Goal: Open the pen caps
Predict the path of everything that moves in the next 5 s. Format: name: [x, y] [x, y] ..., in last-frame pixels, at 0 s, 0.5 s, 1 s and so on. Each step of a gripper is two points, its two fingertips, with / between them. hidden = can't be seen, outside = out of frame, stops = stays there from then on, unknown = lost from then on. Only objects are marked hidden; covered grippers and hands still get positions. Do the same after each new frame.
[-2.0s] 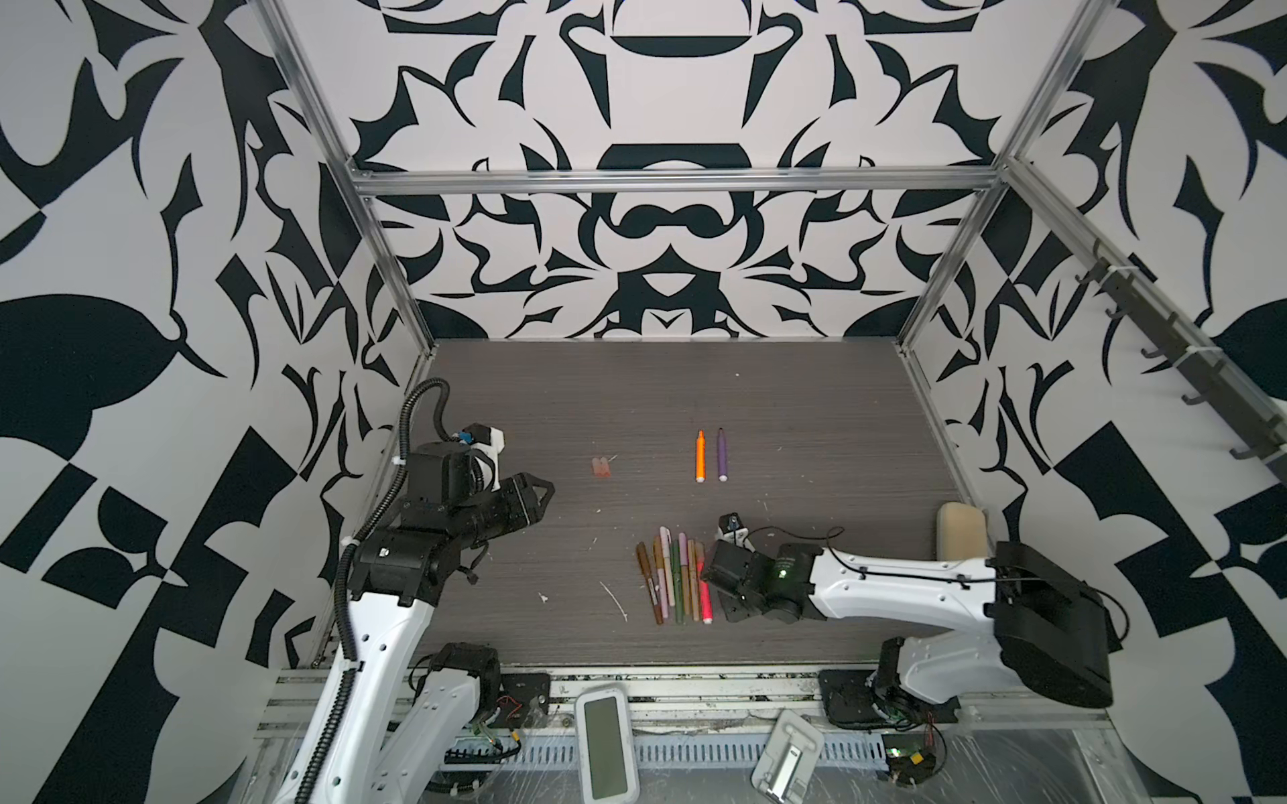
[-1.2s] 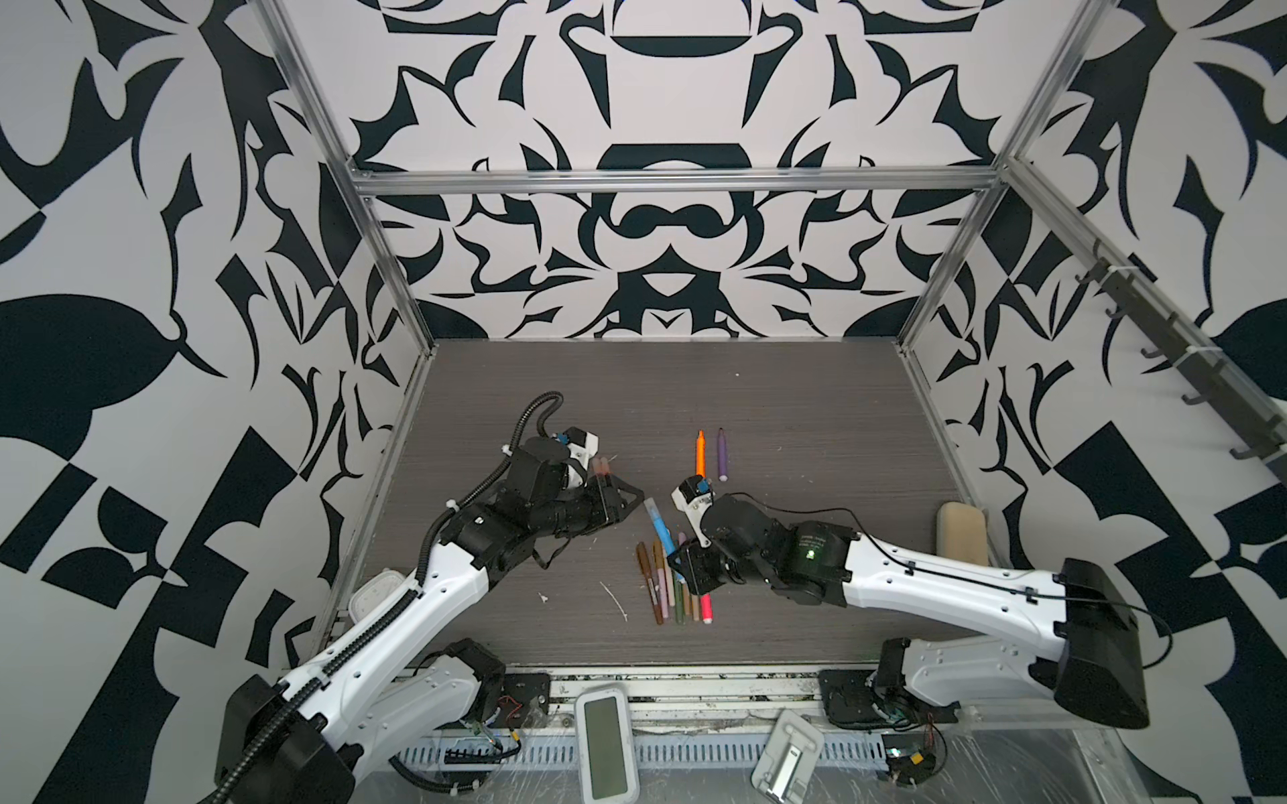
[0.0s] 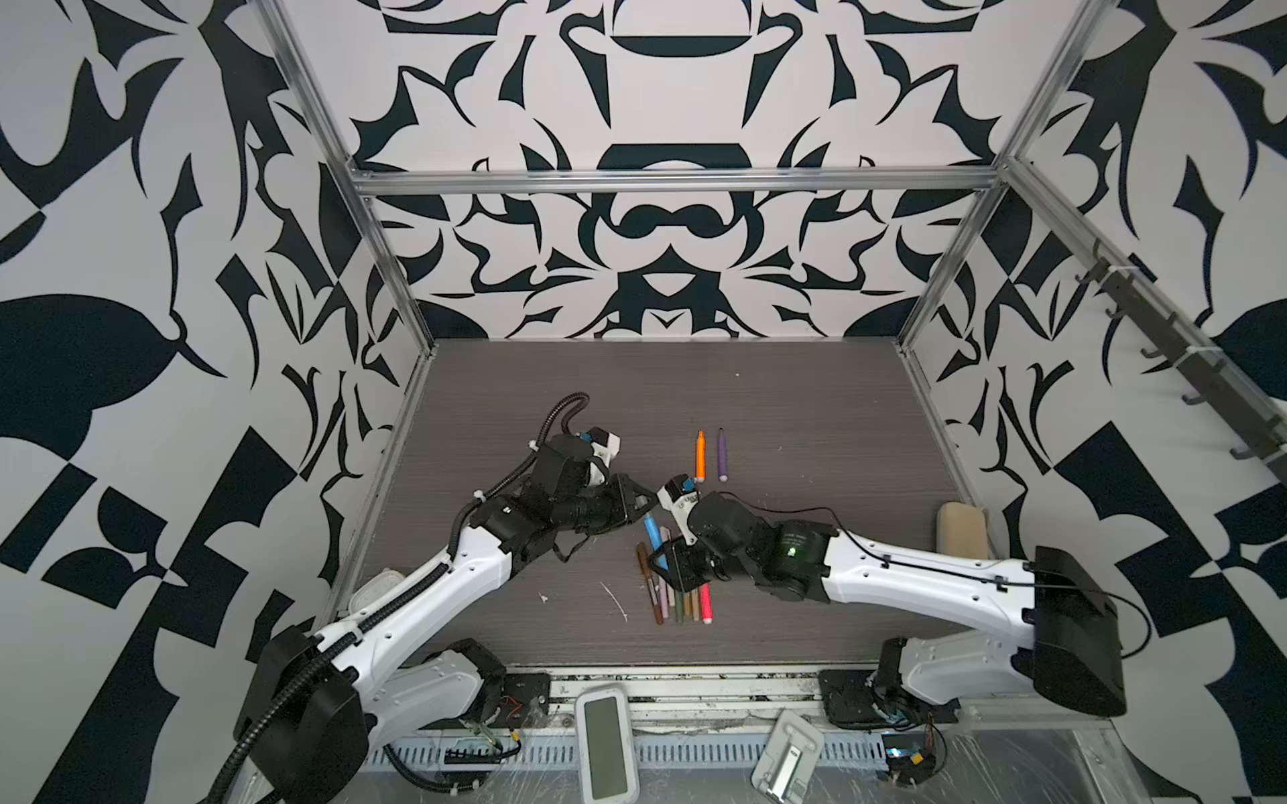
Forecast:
blue marker: [658, 549] [670, 551] [732, 543] [756, 541] [761, 546] [762, 547] [776, 521] [752, 458] [746, 446] [729, 452] [726, 452]
translucent bluish cap: [646, 509] hidden hidden [569, 470] [576, 474] stops
robot's left gripper: [652, 503]/[658, 501] [609, 414]/[615, 411] [571, 430]/[577, 427] [558, 473]/[564, 470] [575, 470]/[581, 467] [577, 471]/[591, 463] [579, 460]/[592, 451] [553, 477]/[569, 473] [548, 491]/[565, 487] stops
robot's right gripper: [648, 562]/[664, 556] [659, 573]/[664, 571] [720, 566]/[725, 565] [743, 564]/[749, 563] [749, 571]/[755, 571] [749, 574]/[755, 574] [763, 543]/[769, 544] [744, 473]/[749, 474] [737, 459]/[741, 461] [729, 459]/[742, 464] [727, 456]/[737, 461]

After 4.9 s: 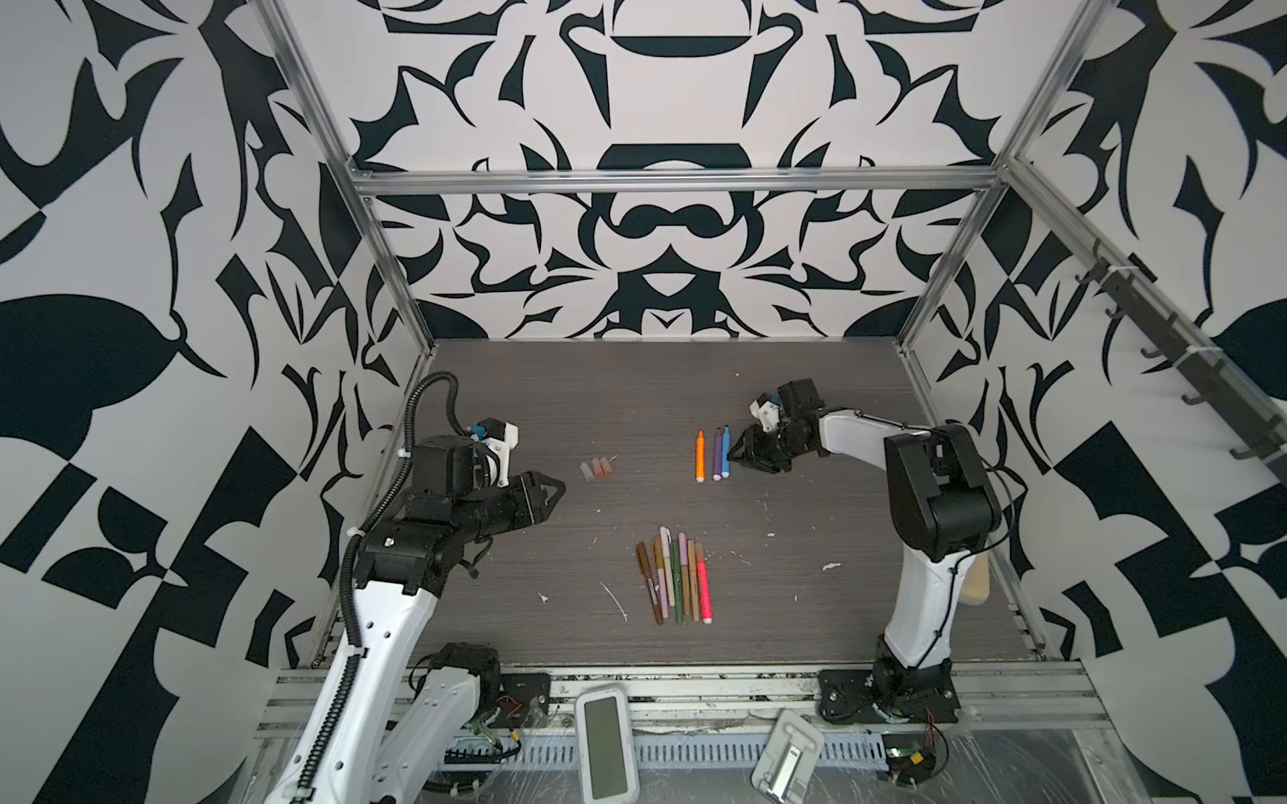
bright pink marker: [704, 587] [704, 587] [704, 587] [704, 587] [704, 587] [710, 585] [720, 583] hidden [703, 556] stops
translucent pink cap: [700, 553] [700, 553] [700, 553] [700, 553] hidden hidden hidden [700, 531] stops
robot's left gripper: [546, 492]/[564, 487] [546, 492]/[564, 487] [546, 492]/[564, 487] [546, 492]/[564, 487] [546, 493]/[564, 488] [546, 492]/[563, 487] [546, 492]/[563, 487] [559, 484]/[577, 477] [659, 511]/[679, 509] [685, 515]/[706, 514] [685, 512]/[707, 511]
robot's right gripper: [727, 457]/[740, 463] [722, 456]/[729, 459] [715, 458]/[722, 461] [720, 452]/[732, 456] [696, 581]/[710, 575] [705, 593]/[719, 588] [715, 595]/[725, 592] [720, 587]/[725, 586] [699, 566]/[704, 565] stops

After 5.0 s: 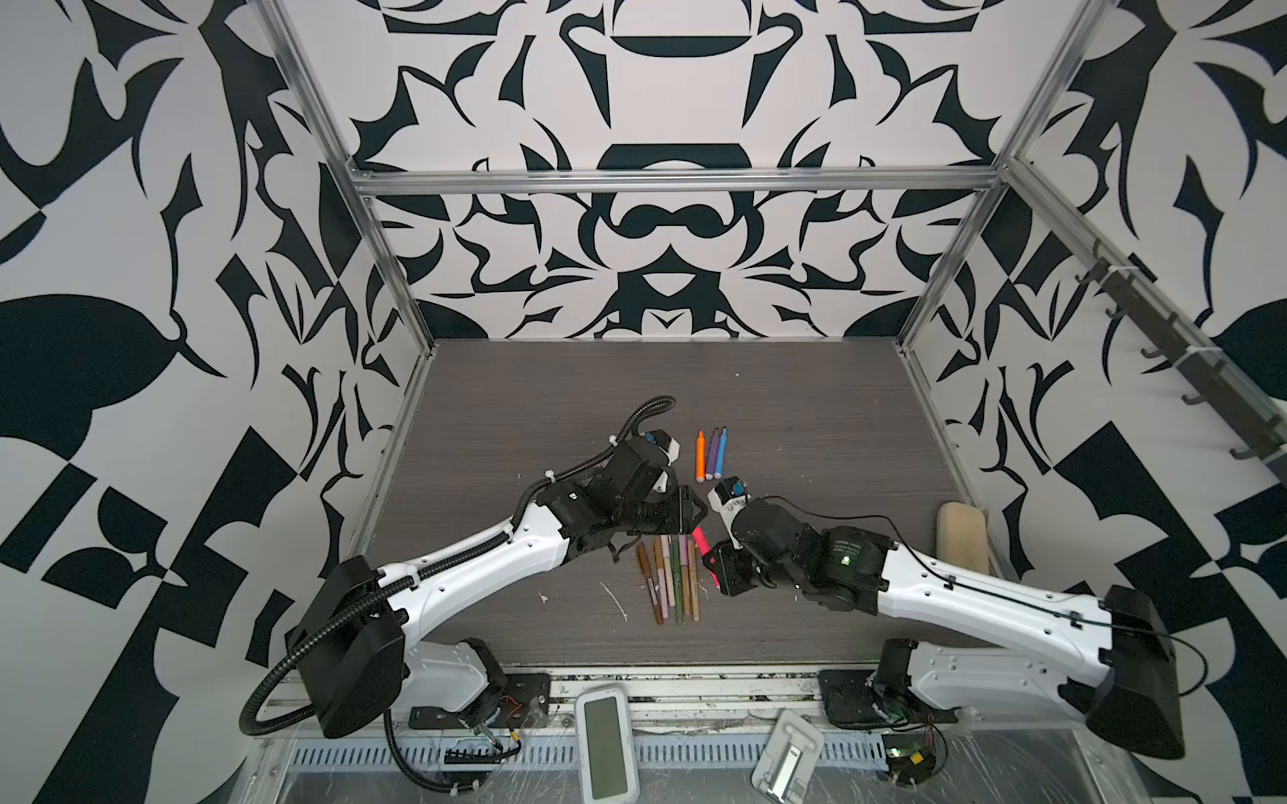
translucent pink cap: [694, 523] [688, 525] [690, 523] [691, 521] [693, 521] [695, 520] [694, 519] hidden hidden [576, 473] [581, 474]
robot's left gripper: [685, 512]/[707, 511] [677, 514]/[698, 513] [688, 513]/[695, 512] [692, 511]/[699, 511] [688, 512]/[702, 511] [691, 513]/[706, 512] [690, 504]/[696, 503] [594, 393]/[600, 389] [557, 472]/[562, 468] [574, 473]/[580, 470] [578, 476]/[585, 470]
robot's right gripper: [705, 560]/[709, 559] [698, 563]/[703, 562] [695, 565]/[700, 563] [691, 564]/[704, 560] [691, 563]/[695, 562] [692, 560]/[697, 558] [690, 556]/[695, 554] [686, 586]/[691, 584] [699, 578]/[704, 576] stops

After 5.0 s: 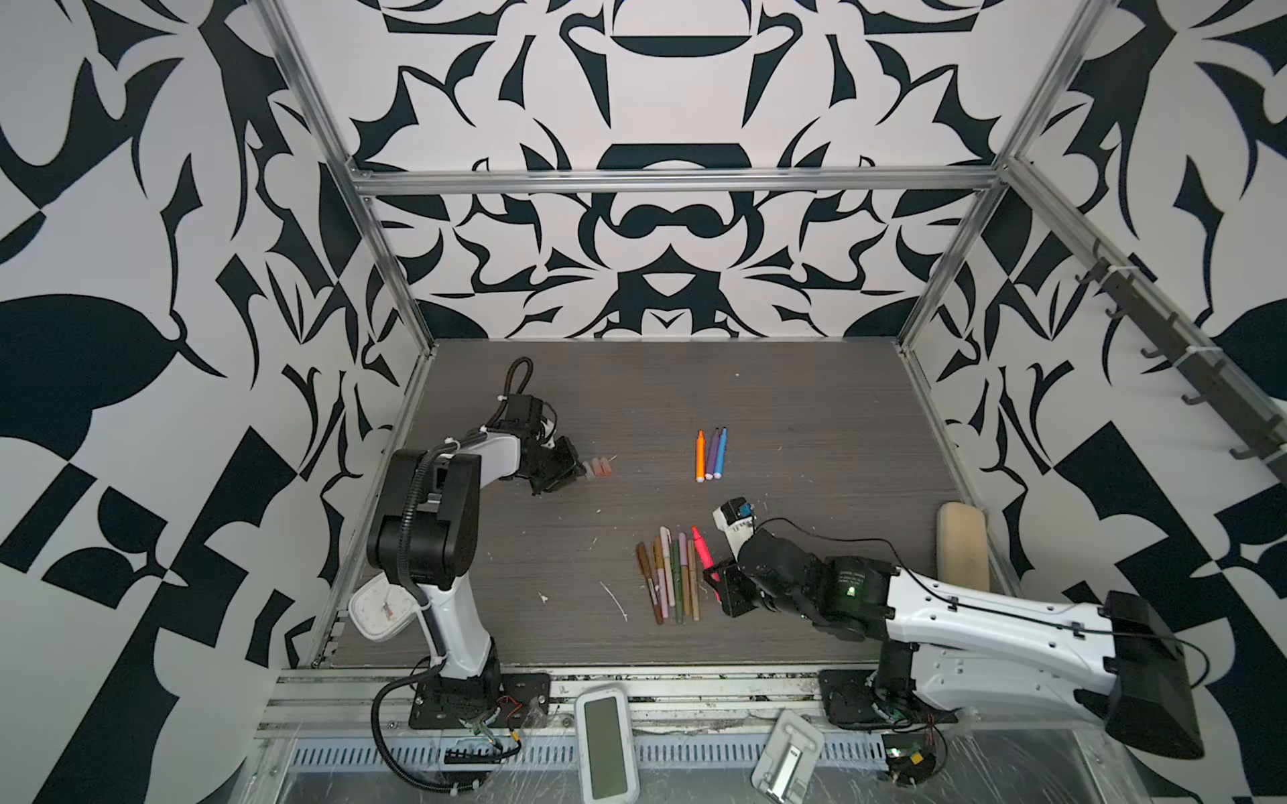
bright pink marker: [708, 561] [716, 559] [766, 478] [743, 460] [732, 456] stops
robot's left gripper: [578, 476]/[585, 470] [578, 475]/[589, 466] [572, 459]/[584, 450] [546, 479]/[564, 473] stops
robot's right gripper: [706, 574]/[711, 573] [714, 570]/[719, 569] [760, 486]/[765, 487] [736, 464]/[739, 466] [730, 455]/[743, 464] [718, 550]/[734, 551] [691, 600]/[702, 598] [712, 593]/[721, 592] [686, 589]/[700, 586] [708, 592]/[720, 590] [701, 592]/[714, 590]

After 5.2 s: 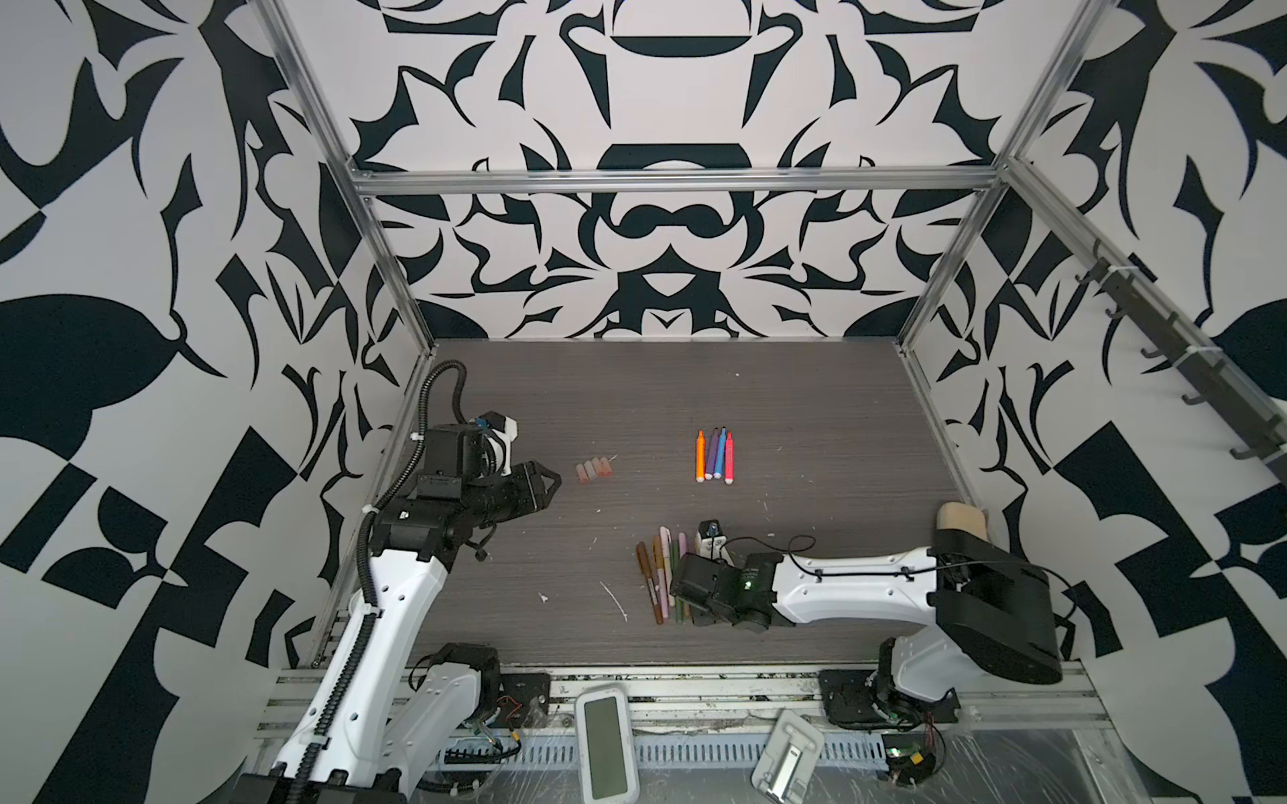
tan pen: hidden hidden hidden [716, 547] [708, 549] [701, 551] [700, 551] [704, 555] [711, 560] [750, 537] [749, 540]
tan pen cap: hidden [708, 529] [707, 525] [706, 522] [697, 523] [694, 525] [694, 525] [666, 497] [629, 460] [599, 503] [587, 524]
robot's left gripper: [541, 487]/[560, 480] [549, 489]/[568, 481] [629, 505]/[647, 498] [662, 508]/[680, 501] [672, 512]/[689, 505] [685, 529]/[700, 524] [697, 526]/[701, 524] [682, 505]/[687, 503] [624, 440]/[628, 438] [597, 500]/[603, 497] [585, 524]/[590, 522]
robot's right gripper: [702, 597]/[714, 595] [712, 582]/[717, 581] [735, 556]/[739, 556] [723, 568]/[727, 567] [710, 568]/[713, 568] [699, 567]/[702, 567] [695, 565]/[709, 564] [684, 555]/[686, 554] [707, 592]/[710, 591] [752, 556]/[755, 556] [749, 558]/[752, 558]

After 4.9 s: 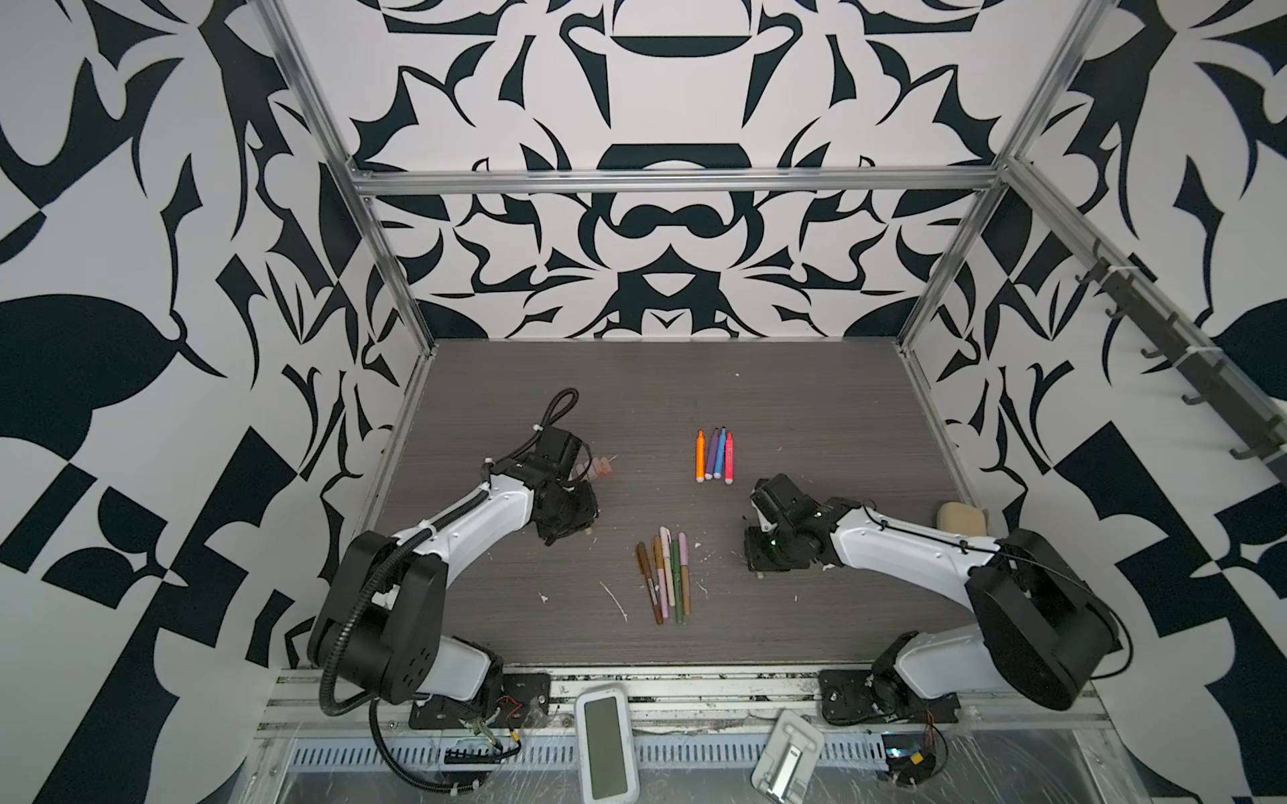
tan pen: [750, 541] [741, 534] [729, 531] [718, 533] [718, 533] [718, 533] hidden hidden hidden [718, 533] hidden
dusty pink pen: [686, 573] [686, 573] [686, 573] [686, 573] [686, 573] hidden [676, 555] [674, 555] [670, 559] [676, 569] [702, 547]
lilac-pink pen cap: [682, 549] [682, 549] [682, 549] [682, 549] [682, 549] hidden [664, 529] [664, 527] [649, 507] [593, 441] [575, 492]
robot's left gripper: [585, 522]/[590, 520] [586, 537]/[591, 535] [590, 525]/[596, 523] [585, 519]/[602, 515] [586, 507]/[603, 502] [592, 508]/[608, 503] [642, 516]/[659, 508] [671, 522]/[676, 520] [670, 518]/[678, 516] [581, 420]/[587, 416] [576, 507]/[583, 504]
robot's right gripper: [751, 559]/[754, 559] [742, 545]/[746, 545] [741, 545]/[762, 546] [708, 601]/[724, 598] [681, 593]/[697, 589] [696, 588]/[698, 588] [676, 562]/[678, 561] [672, 566]/[675, 565] [667, 560]/[669, 559] [664, 600]/[668, 598] [708, 557]/[712, 556]

